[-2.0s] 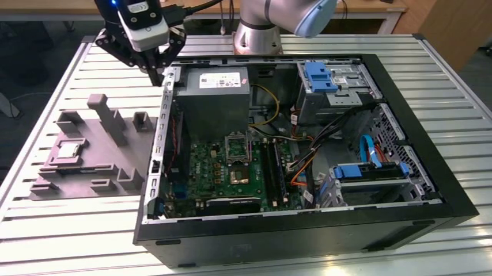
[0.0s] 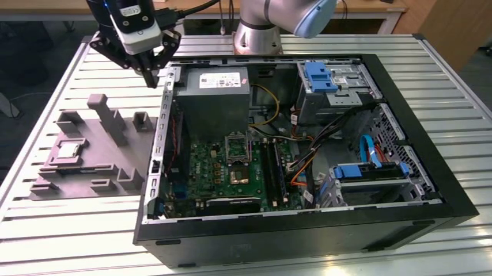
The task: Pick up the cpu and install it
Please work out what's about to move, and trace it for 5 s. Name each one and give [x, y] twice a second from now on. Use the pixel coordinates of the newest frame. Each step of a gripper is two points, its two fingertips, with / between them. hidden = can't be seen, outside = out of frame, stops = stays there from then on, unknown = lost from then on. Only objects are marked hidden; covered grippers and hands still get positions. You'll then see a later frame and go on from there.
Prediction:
gripper: [155, 89]/[154, 89] [153, 89]/[153, 89] [152, 90]/[152, 90] [150, 90]/[150, 90] [149, 91]/[149, 91] [148, 91]/[147, 91] [146, 92]/[146, 92] [145, 92]/[144, 92] [142, 92]/[142, 92] [138, 93]/[137, 93] [132, 94]/[132, 94]

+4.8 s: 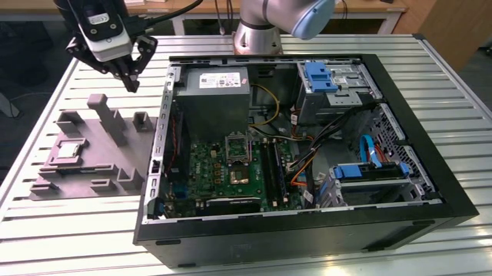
gripper: [134, 94]/[134, 94] [129, 94]/[129, 94] [124, 95]/[124, 95] [121, 96]/[121, 96] stops

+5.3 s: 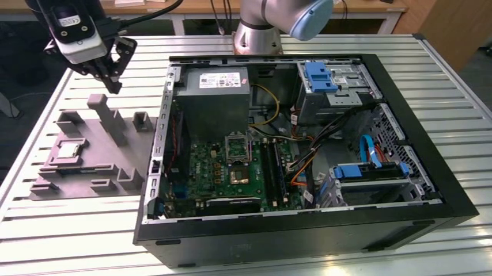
gripper: [117, 95]/[116, 95] [115, 96]/[114, 96] [114, 96]/[114, 96] [114, 96]/[113, 96] [112, 96]/[112, 96] [111, 96]/[110, 96] stops

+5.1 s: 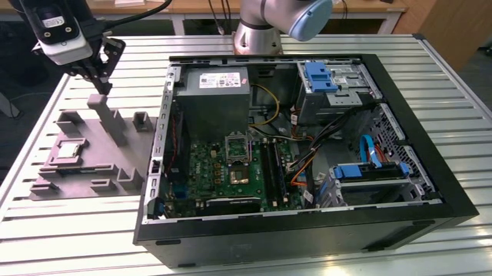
gripper: [107, 96]/[106, 96] [105, 97]/[105, 97] [102, 97]/[102, 97] [100, 97]/[100, 97] [99, 97]/[98, 97] [98, 97]/[98, 97] [98, 97]/[98, 97] [98, 97]/[97, 97] [95, 98]/[95, 98] stops

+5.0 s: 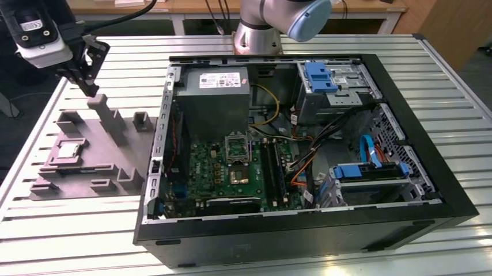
gripper: [93, 99]/[93, 99] [92, 99]/[91, 99] [90, 99]/[90, 99] [89, 100]/[89, 100] [88, 100]/[88, 100] [87, 100]/[86, 100] [85, 100]/[85, 100] [83, 101]/[83, 101] [78, 101]/[78, 101] [73, 102]/[73, 102] [70, 103]/[69, 103]

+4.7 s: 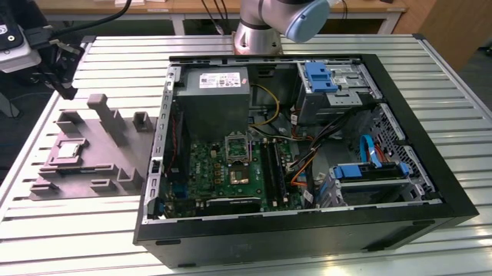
gripper: [71, 102]/[71, 102] [69, 103]/[69, 103] [69, 103]/[69, 103] [69, 103]/[69, 103] [67, 103]/[66, 103] [62, 103]/[62, 103] [58, 103]/[57, 103] [48, 104]/[48, 104] [40, 104]/[40, 104] [38, 104]/[37, 104] [34, 104]/[34, 104]

